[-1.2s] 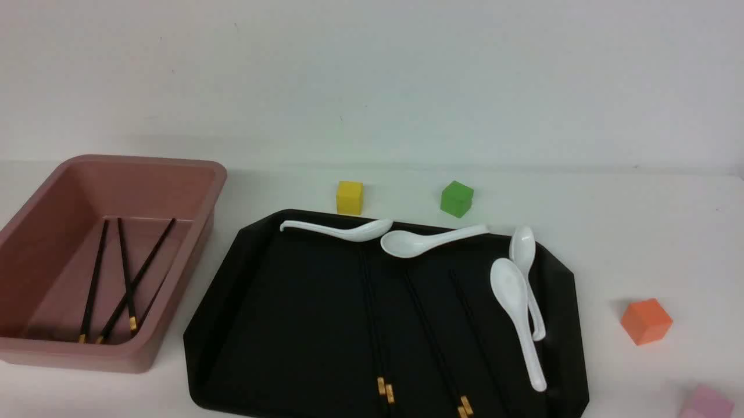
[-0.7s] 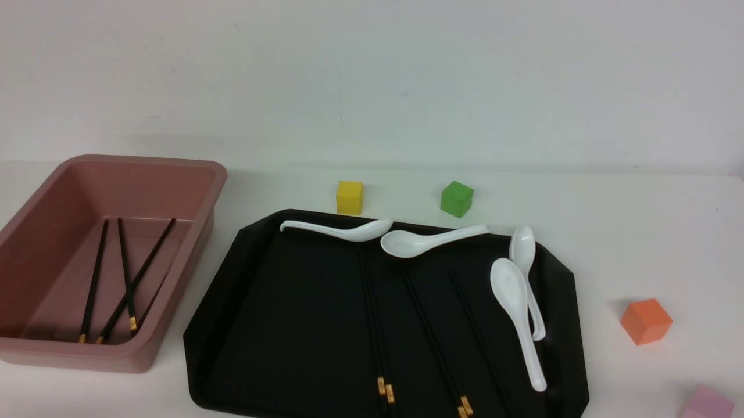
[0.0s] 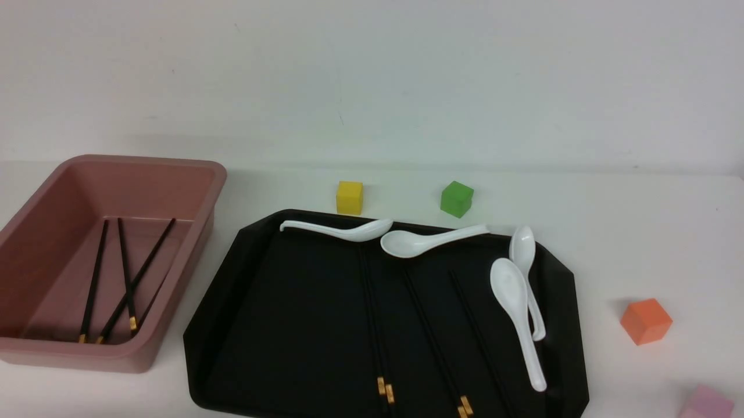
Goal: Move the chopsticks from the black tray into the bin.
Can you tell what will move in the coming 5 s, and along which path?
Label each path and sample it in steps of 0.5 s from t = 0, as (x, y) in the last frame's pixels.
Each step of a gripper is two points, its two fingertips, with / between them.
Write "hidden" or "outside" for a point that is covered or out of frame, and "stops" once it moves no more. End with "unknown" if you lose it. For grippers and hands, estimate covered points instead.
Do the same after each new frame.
black chopstick with gold band: (373, 326) (373, 326) (373, 326) (373, 326) (373, 326) (373, 326) (375, 323) (216, 228) (96, 224) (82, 256) (95, 284)
black chopstick with gold band: (379, 332) (379, 332) (379, 332) (379, 332) (379, 332) (379, 332) (381, 329) (223, 234) (103, 228) (94, 257) (113, 282)
robot's left gripper: outside (37, 383)/(36, 381) (100, 384)/(100, 384) (318, 382)/(318, 382) (376, 351)/(396, 346) (368, 371)/(394, 364) (377, 380)/(389, 377) (259, 261)/(274, 259) (67, 259)/(81, 255) (91, 281)/(116, 272) (30, 217)/(30, 217)

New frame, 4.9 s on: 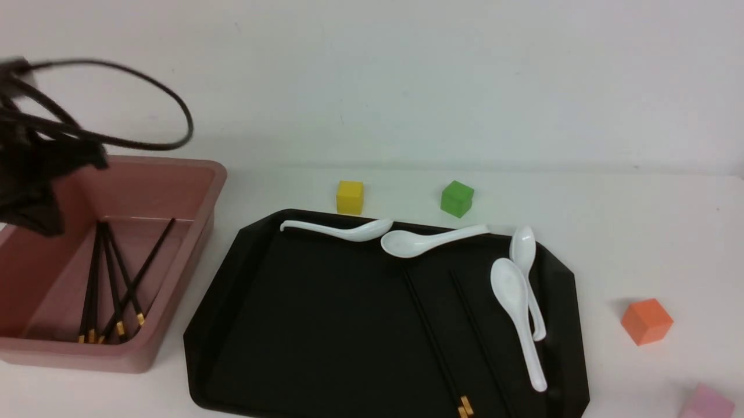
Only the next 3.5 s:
robot's left gripper: (52, 227)/(53, 227) outside outside outside outside outside stops

